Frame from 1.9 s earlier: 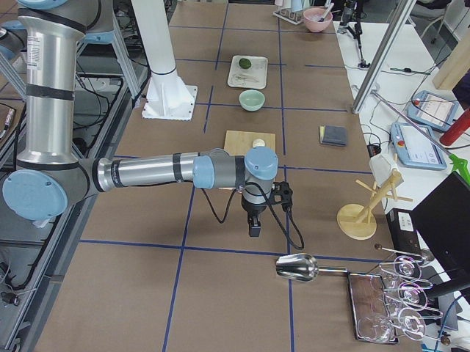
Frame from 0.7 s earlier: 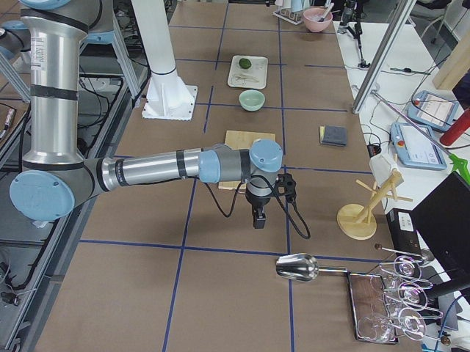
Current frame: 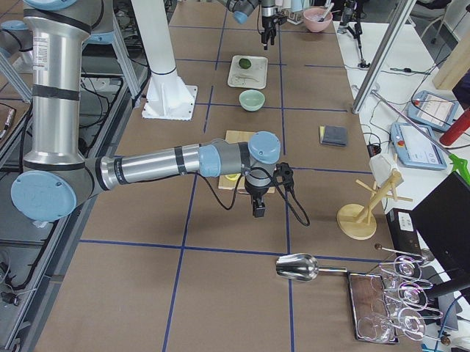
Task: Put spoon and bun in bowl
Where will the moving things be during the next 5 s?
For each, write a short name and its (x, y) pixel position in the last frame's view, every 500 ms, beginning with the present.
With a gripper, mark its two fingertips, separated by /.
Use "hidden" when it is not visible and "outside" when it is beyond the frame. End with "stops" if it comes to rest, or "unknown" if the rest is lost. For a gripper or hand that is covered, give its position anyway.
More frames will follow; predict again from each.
white spoon: (247, 78) (247, 78) (247, 78) (247, 78) (247, 78) (246, 77) (248, 78) (255, 86) (256, 95) (256, 101) (256, 101)
robot's left gripper: (271, 45)/(265, 50) (264, 66)/(257, 72) (258, 73)/(251, 79) (256, 75)/(250, 81) (254, 77)/(250, 80) (251, 76)/(251, 77) (253, 77)/(252, 78) (260, 87)/(260, 87) (263, 93)/(263, 94) (266, 83)/(264, 88) (273, 66)/(270, 72)
robot's right gripper: (251, 191)/(256, 214) (251, 190)/(256, 213) (250, 193)/(255, 216) (249, 193)/(254, 216) (248, 195)/(253, 217) (247, 196)/(251, 219) (248, 192)/(252, 215) (248, 183)/(251, 205) (250, 178)/(252, 200) (255, 154)/(255, 174) (259, 128)/(258, 144)

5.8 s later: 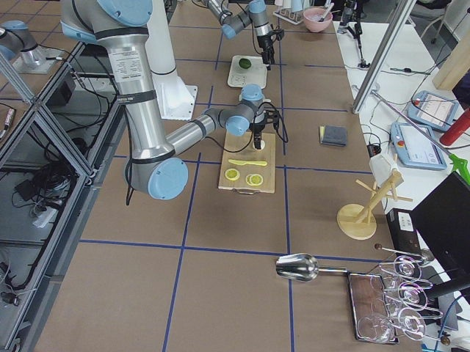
white bun: (258, 144) (258, 144) (260, 137) (262, 125) (256, 116) (249, 108) (245, 101) stops
robot's left gripper: (272, 65)/(268, 71) (272, 65)/(269, 71) (272, 65)/(268, 71) (272, 61)/(268, 66) (271, 58)/(267, 64) (271, 58)/(267, 64) (271, 56)/(267, 62) (274, 45)/(268, 52) (276, 24)/(269, 31) (279, 2)/(271, 9) outside/(272, 3)
robot's right gripper: (259, 135)/(259, 149) (258, 139)/(258, 151) (258, 143)/(258, 146) (262, 123)/(261, 125) (255, 95)/(254, 99) (253, 89)/(250, 99) (254, 86)/(250, 100) (265, 113)/(262, 128) (269, 160)/(271, 179) (259, 190)/(264, 213) (255, 200)/(261, 224)

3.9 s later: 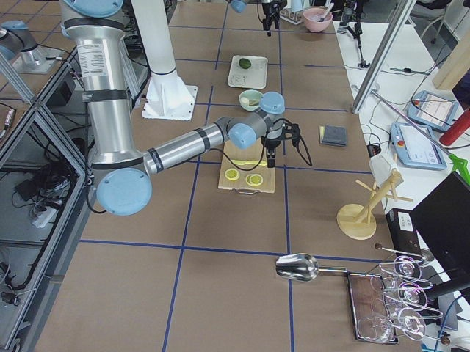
robot's left gripper: (276, 30)/(269, 36) (278, 6)/(270, 12) outside/(272, 5) outside outside/(266, 0) outside/(260, 6) stops
robot's right gripper: (270, 150)/(270, 167) (262, 186)/(266, 207) (256, 198)/(261, 222) (255, 205)/(259, 228) (256, 204)/(261, 228) (259, 204)/(264, 228) (260, 203)/(265, 227) (261, 202)/(266, 225) (262, 201)/(267, 224) (266, 199)/(272, 222) (266, 203)/(271, 226)

